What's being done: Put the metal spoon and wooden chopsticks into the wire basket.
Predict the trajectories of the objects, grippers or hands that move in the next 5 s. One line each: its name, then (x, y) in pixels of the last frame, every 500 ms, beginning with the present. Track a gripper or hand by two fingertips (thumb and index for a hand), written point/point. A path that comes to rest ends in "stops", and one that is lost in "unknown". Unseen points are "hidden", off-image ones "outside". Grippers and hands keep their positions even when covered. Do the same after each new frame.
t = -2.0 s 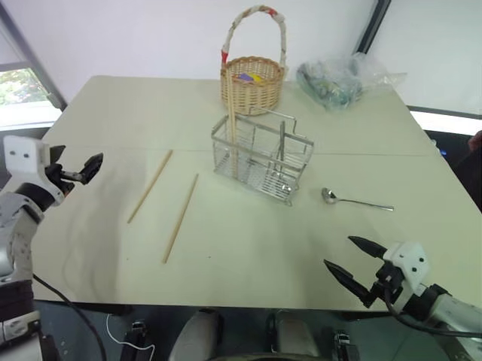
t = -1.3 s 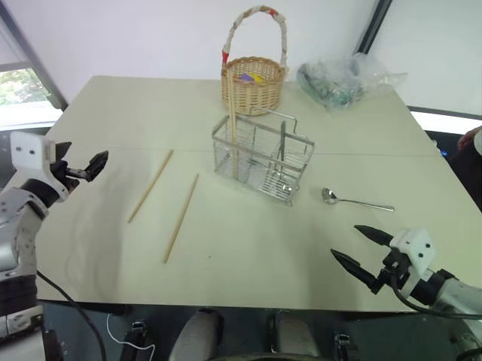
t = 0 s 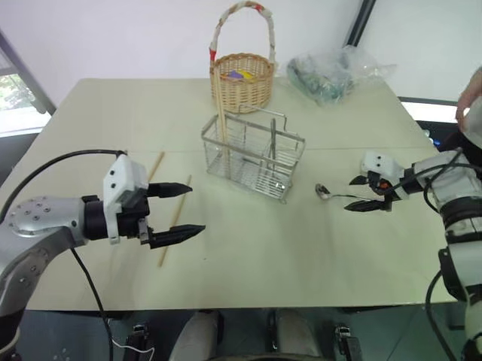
metal spoon: (349, 197) (347, 195) (342, 194) (329, 168) (296, 93) (275, 138) (266, 155) (268, 154) (271, 154) stops
wooden chopstick: (142, 190) (140, 190) (140, 190) (138, 192) (139, 191) (139, 191) (139, 191) (142, 189) (144, 188) (146, 184) (139, 77)
left gripper: (193, 190)/(206, 226) (195, 181)/(209, 220) (190, 163)/(206, 200) (178, 138)/(198, 173) (180, 134)/(200, 168) (178, 130)/(198, 164) (130, 113)/(158, 129) (140, 146)/(155, 149) (152, 164)/(165, 170) (155, 166)/(159, 170) (124, 39)/(127, 42)
right gripper: (349, 183)/(343, 208) (344, 193)/(343, 196) (340, 193)/(339, 196) (330, 170)/(329, 174) (295, 96)/(292, 102) (285, 107)/(272, 123) (315, 91)/(303, 125) (312, 155)/(308, 195) (309, 179)/(305, 218) (313, 181)/(307, 220) (322, 172)/(313, 205)
human hand: (466, 117)/(462, 132) (465, 100)/(454, 104) outside outside (468, 108)/(460, 115) (457, 108)/(448, 112) outside (462, 122)/(454, 126) outside outside outside

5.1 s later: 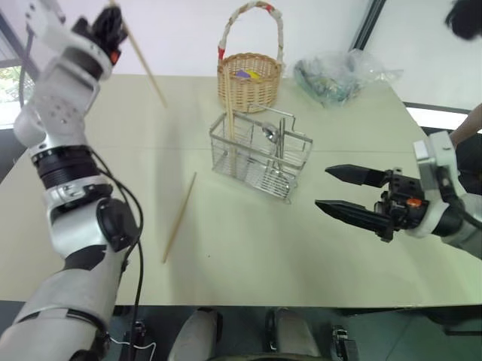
wooden chopstick: (138, 51) (210, 70) (232, 108) (232, 119) (232, 119) (233, 120) (235, 120) (237, 120) (235, 119) (230, 118) (229, 118)
wooden chopstick: (180, 217) (179, 217) (178, 217) (178, 217) (178, 217) (179, 217) (187, 152) (195, 88) (215, 59) (219, 93) (226, 120)
left gripper: (116, 8)/(119, 10) (203, 27)/(207, 30) (209, 61)/(222, 62) (156, 81)/(184, 81) (171, 168)/(189, 177) (190, 180)/(200, 186) (188, 111)/(196, 114) (187, 42)/(193, 43) (198, 6)/(205, 9) (174, 38)/(188, 55) (140, 90)/(157, 121)
right gripper: (325, 170)/(315, 202) (328, 168)/(315, 197) (329, 167)/(315, 196) (323, 169)/(310, 199) (314, 180)/(303, 210) (314, 185)/(301, 215) (315, 180)/(302, 210) (316, 175)/(304, 206) (320, 171)/(307, 200) (334, 163)/(318, 191) (348, 155)/(331, 181)

